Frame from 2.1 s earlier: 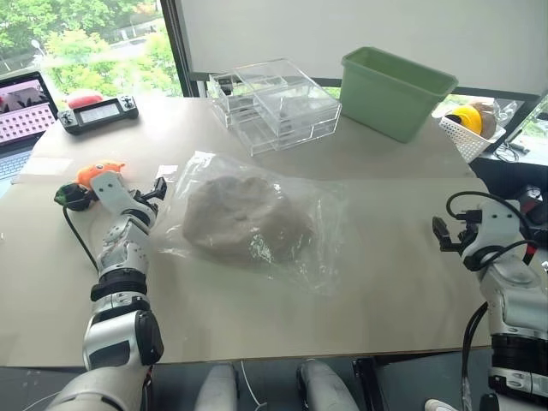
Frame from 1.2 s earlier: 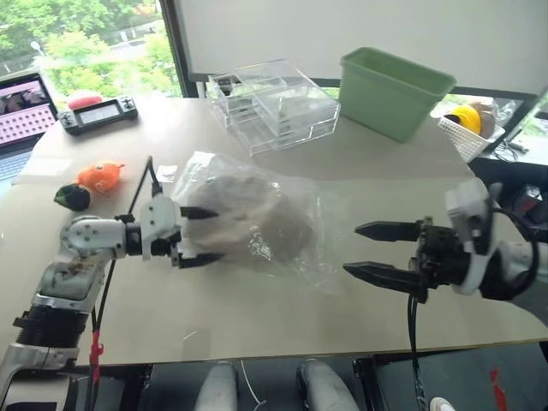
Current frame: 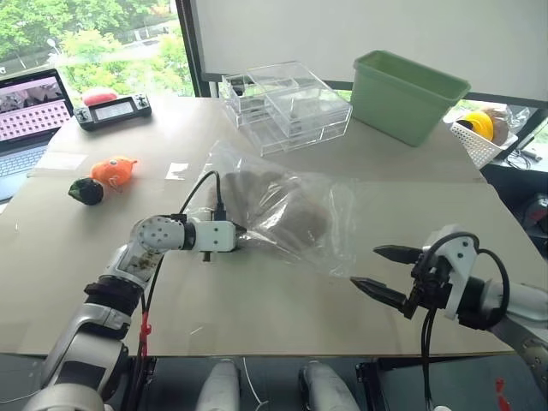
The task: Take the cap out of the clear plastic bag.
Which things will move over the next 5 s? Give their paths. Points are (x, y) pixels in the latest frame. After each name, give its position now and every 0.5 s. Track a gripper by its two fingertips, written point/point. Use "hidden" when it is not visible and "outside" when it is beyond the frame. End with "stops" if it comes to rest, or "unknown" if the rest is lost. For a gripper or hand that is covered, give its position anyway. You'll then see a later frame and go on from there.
beige cap: (267, 212) (271, 209) (267, 208) (264, 210) (261, 212) (261, 212) (260, 212) (258, 212) (255, 212) (247, 212) (239, 208)
clear plastic bag: (277, 210) (277, 209) (274, 211) (273, 215) (272, 219) (272, 219) (271, 219) (269, 218) (266, 217) (249, 216) (234, 219)
left gripper: (247, 229)/(246, 233) (247, 226)/(245, 229) (235, 217)/(232, 227) (227, 209)/(222, 227) (218, 201)/(211, 227) (227, 222)/(227, 256) (255, 255)/(256, 293) (270, 266)/(266, 295) (256, 272)/(254, 283) (212, 260)/(212, 264) (156, 237)/(158, 242)
right gripper: (373, 249)/(350, 278) (377, 236)/(353, 265) (379, 236)/(353, 261) (377, 240)/(351, 264) (375, 244)/(348, 266) (369, 244)/(345, 266) (372, 244)/(347, 266) (377, 244)/(351, 267) (374, 244)/(348, 265) (369, 242)/(343, 264) (359, 241)/(336, 263)

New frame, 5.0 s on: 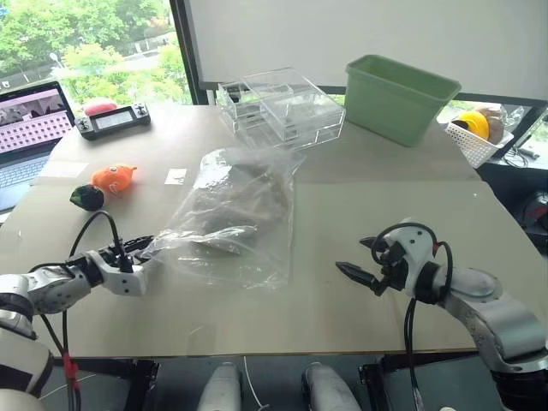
beige cap: (239, 208) (235, 206) (230, 203) (230, 203) (232, 202) (233, 202) (233, 202) (232, 202) (228, 202) (235, 202) (236, 201)
clear plastic bag: (234, 219) (231, 216) (226, 212) (226, 212) (229, 212) (231, 212) (228, 212) (227, 212) (222, 212) (230, 212) (234, 210)
left gripper: (156, 237)/(158, 242) (141, 198)/(162, 223) (147, 190)/(163, 216) (153, 207)/(156, 234) (186, 216)/(187, 229) (213, 218)/(213, 222) (216, 191)/(218, 202) (197, 192)/(202, 222) (178, 218)/(178, 256) (188, 211)/(189, 251) (203, 212)/(205, 231)
right gripper: (359, 241)/(336, 263) (356, 240)/(333, 262) (338, 240)/(319, 267) (314, 242)/(299, 276) (310, 244)/(294, 279) (307, 242)/(291, 277) (308, 232)/(290, 265) (312, 231)/(293, 261) stops

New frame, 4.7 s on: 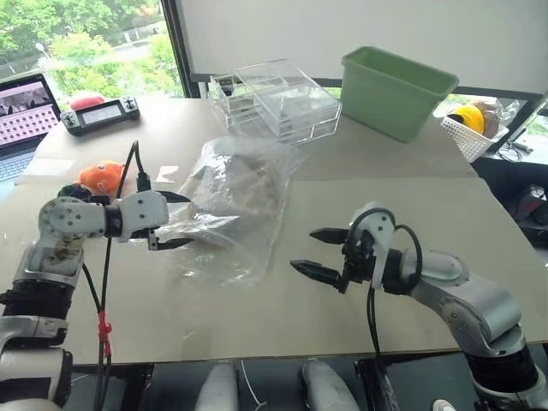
beige cap: (235, 202) (237, 200) (252, 202) (262, 204) (265, 203) (265, 202) (262, 202) (259, 203) (267, 211) (275, 219) (280, 228)
clear plastic bag: (230, 212) (236, 209) (251, 204) (260, 200) (265, 198) (267, 199) (267, 201) (267, 205) (270, 208) (272, 212) (275, 217)
left gripper: (191, 200)/(194, 240) (211, 219)/(211, 225) (247, 210)/(247, 214) (271, 204)/(271, 207) (275, 195)/(275, 199) (278, 194)/(278, 197) (278, 197)/(277, 200) (274, 205)/(273, 208) (272, 211)/(270, 217) (269, 217)/(267, 225) (265, 221)/(264, 229)
right gripper: (309, 234)/(289, 262) (309, 230)/(289, 259) (277, 231)/(261, 261) (265, 220)/(242, 246) (271, 218)/(252, 240) (276, 212)/(258, 231) (279, 216)/(262, 231) (279, 223)/(270, 229) (290, 232)/(283, 237) (301, 240)/(297, 244) (306, 250)/(303, 252)

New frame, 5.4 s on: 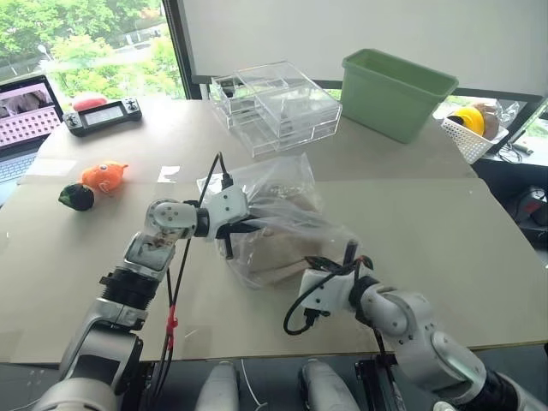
beige cap: (283, 236) (278, 237) (281, 247) (283, 237) (283, 218) (328, 149) (372, 80) (358, 102) (305, 204) (300, 214) (296, 220)
clear plastic bag: (277, 223) (275, 223) (278, 225) (277, 218) (273, 208) (273, 213) (274, 219) (260, 219) (238, 216) (235, 219) (234, 222)
left gripper: (261, 222)/(261, 229) (258, 227)/(258, 235) (256, 231)/(256, 239) (254, 228)/(253, 234) (249, 222)/(247, 227) (247, 224)/(248, 229) (244, 226)/(249, 232) (235, 226)/(238, 231) (226, 233)/(223, 240) (228, 238)/(226, 266) (230, 241)/(228, 282)
right gripper: (307, 257)/(304, 259) (293, 259)/(291, 262) (307, 276)/(303, 278) (315, 257)/(311, 260) (308, 224)/(305, 227) (359, 173)/(355, 177) (410, 122)/(405, 126) (399, 136)/(395, 141) (339, 216)/(335, 226) (342, 228)/(330, 251) (344, 235)/(327, 265)

